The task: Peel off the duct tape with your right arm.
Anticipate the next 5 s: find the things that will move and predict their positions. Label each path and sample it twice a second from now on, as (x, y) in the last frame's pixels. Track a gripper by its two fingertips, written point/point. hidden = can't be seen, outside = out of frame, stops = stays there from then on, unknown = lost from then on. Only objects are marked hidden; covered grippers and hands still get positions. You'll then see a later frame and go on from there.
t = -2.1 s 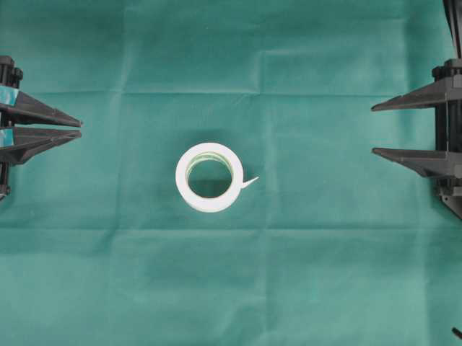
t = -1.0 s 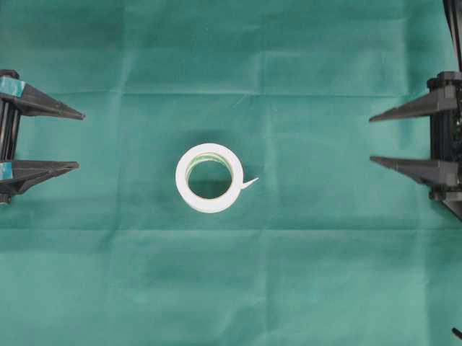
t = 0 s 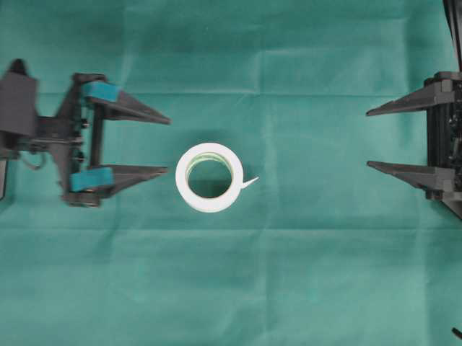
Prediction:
white duct tape roll: (209, 177) (209, 177) (209, 177) (209, 177) (209, 177) (209, 177) (209, 177) (209, 177) (207, 176) (202, 175) (198, 176)
robot's left gripper: (170, 119)/(166, 179) (216, 134)/(211, 194) (219, 150)/(213, 207) (208, 158)/(202, 213) (210, 165)/(205, 217) (217, 176)/(212, 225) (219, 182)/(214, 228) (214, 186)/(210, 230) (217, 188)/(213, 229) (211, 202)/(210, 212) (206, 203)/(205, 213)

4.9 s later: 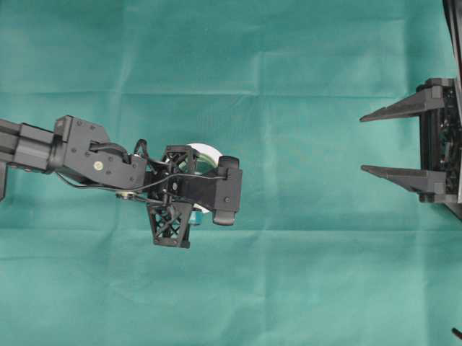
white duct tape roll: (197, 178) (203, 170) (203, 161) (202, 157) (202, 156) (202, 156) (202, 158) (201, 161) (200, 164) stops
robot's left gripper: (208, 203)/(207, 213) (214, 199)/(213, 210) (214, 191)/(211, 203) (214, 186)/(211, 198) (213, 186)/(211, 198) (214, 186)/(212, 197) (213, 186)/(211, 198) (212, 191)/(210, 203) (209, 195)/(207, 207) stops
robot's right gripper: (366, 172)/(362, 124) (366, 172)/(362, 124) (366, 173)/(361, 125) (342, 178)/(337, 132) (286, 182)/(282, 138) (256, 190)/(253, 145) (243, 191)/(240, 147) (245, 191)/(242, 147) (251, 188)/(249, 145) (246, 184)/(245, 150) (245, 176)/(244, 160)

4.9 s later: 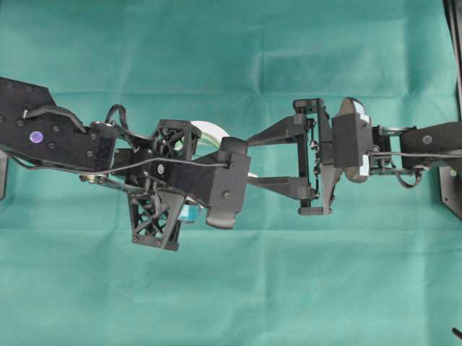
white duct tape roll: (199, 167) (199, 167) (198, 168) (197, 168) (198, 167) (197, 167) (194, 176) (189, 192) (186, 216) (193, 247) (203, 268)
robot's left gripper: (209, 196)/(206, 208) (209, 196)/(206, 208) (208, 198)/(206, 210) (208, 198)/(206, 210) (208, 196)/(205, 208) (206, 196)/(204, 208) (203, 207)/(200, 218) (194, 234)/(190, 246) (187, 246)/(182, 257) (182, 283)/(174, 293) (188, 301)/(178, 309)
robot's right gripper: (245, 176)/(244, 160) (244, 183)/(243, 170) (242, 179)/(242, 175) (242, 179)/(242, 176) (242, 181)/(242, 180) (242, 181)/(242, 180) (242, 177)/(242, 176) (242, 173)/(242, 172) (241, 170)/(241, 169) (240, 143)/(240, 143) (239, 129)/(239, 128)

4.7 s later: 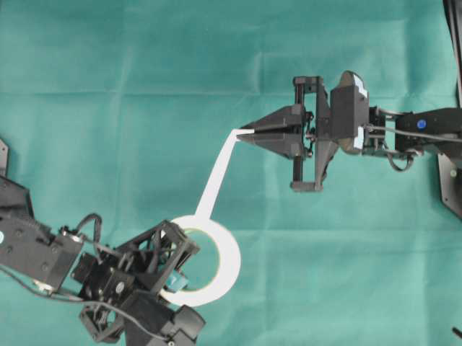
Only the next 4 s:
white duct tape roll: (196, 260) (207, 272) (218, 284) (227, 294) (232, 294) (235, 293) (234, 286) (227, 279) (213, 269)
robot's left gripper: (182, 296)/(173, 305) (188, 314)/(178, 321) (198, 326)/(188, 331) (202, 328)/(191, 334) (207, 332)/(197, 336) (208, 332)/(198, 337) (209, 328)/(199, 333) (207, 317)/(197, 324) (191, 307)/(182, 315)
robot's right gripper: (240, 134)/(241, 133) (237, 121)/(237, 121) (223, 111)/(223, 110) (222, 109)/(222, 108) (222, 105)/(222, 105) (222, 106)/(222, 105) (227, 107)/(227, 106) (246, 99)/(247, 98) (252, 102)/(252, 101)

